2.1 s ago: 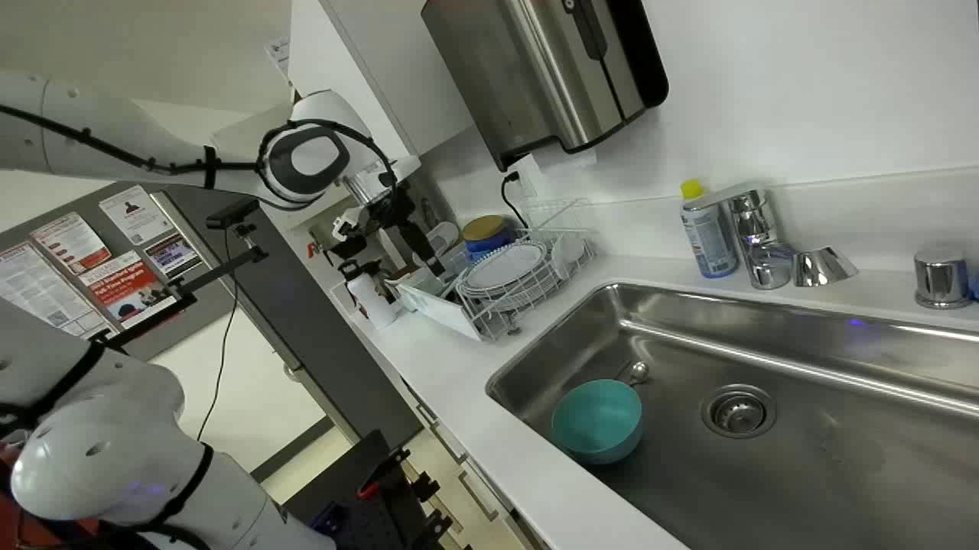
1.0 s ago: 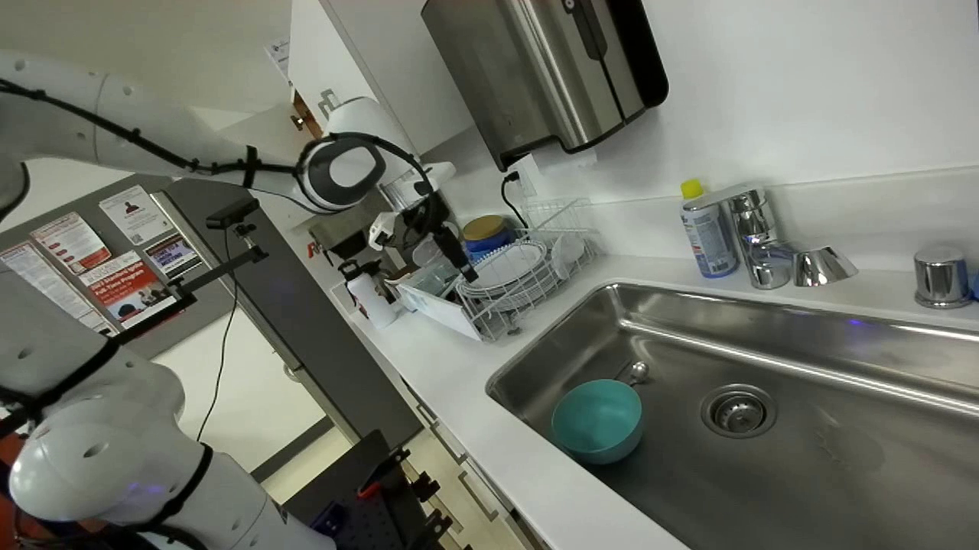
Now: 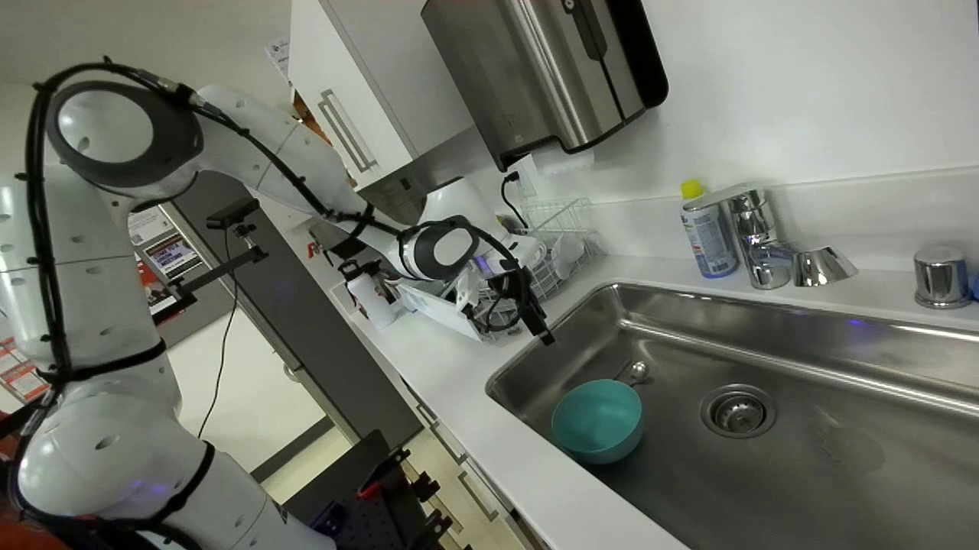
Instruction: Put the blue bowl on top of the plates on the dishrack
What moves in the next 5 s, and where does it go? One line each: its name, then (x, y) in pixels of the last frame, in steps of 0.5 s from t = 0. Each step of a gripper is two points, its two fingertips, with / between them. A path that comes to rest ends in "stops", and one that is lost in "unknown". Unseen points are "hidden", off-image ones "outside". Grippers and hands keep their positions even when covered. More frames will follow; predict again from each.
teal blue bowl: (597, 422) (597, 422) (597, 422) (597, 422) (597, 422) (597, 422) (598, 419) (602, 411) (607, 403) (586, 371) (554, 325)
gripper: (551, 340)/(543, 319) (563, 345)/(552, 326) (606, 376)/(582, 359) (611, 381)/(585, 366) (640, 405)/(604, 390) (660, 431)/(617, 416) (662, 435)/(627, 423) (655, 429)/(645, 426) (647, 416)/(645, 415) (623, 386)/(621, 385) (581, 339)/(579, 338)

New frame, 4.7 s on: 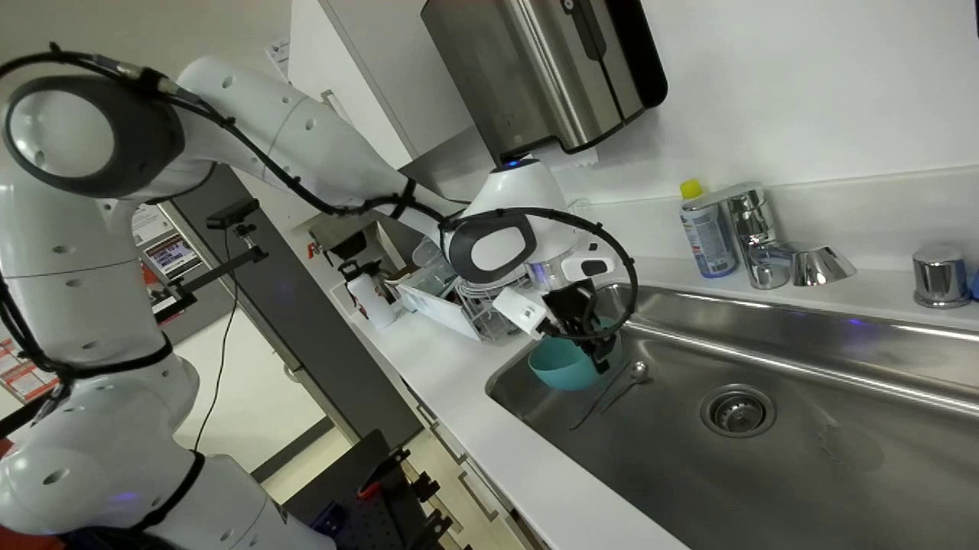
teal blue bowl: (575, 354) (537, 302) (522, 287) (504, 264) (468, 236) (433, 228) (428, 231) (430, 233) (440, 233) (450, 240) (461, 250)
gripper: (604, 368)/(602, 367) (558, 309)/(557, 308) (531, 280)/(530, 279) (530, 276)/(528, 275) (481, 235)/(480, 235) (448, 232)/(447, 232) (443, 237)/(442, 236) (445, 237)/(444, 236) (453, 236)/(452, 235) (466, 242)/(466, 242) (473, 254)/(472, 253)

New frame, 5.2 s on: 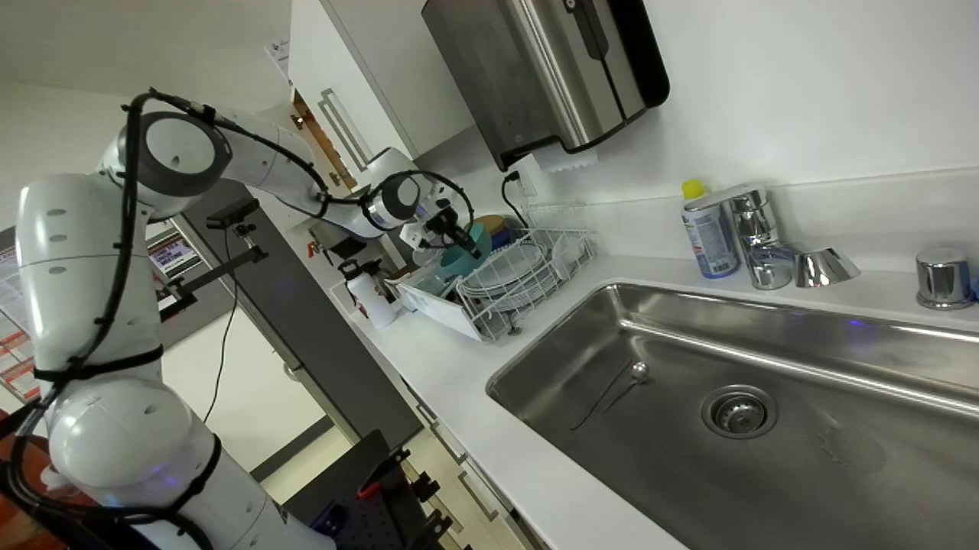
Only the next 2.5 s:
teal blue bowl: (465, 254) (477, 255) (488, 258) stops
gripper: (479, 255)/(478, 255) (489, 256)/(488, 256) (489, 255)/(482, 251) (483, 238)/(469, 231) (479, 228)/(465, 220) (470, 219)/(456, 213)

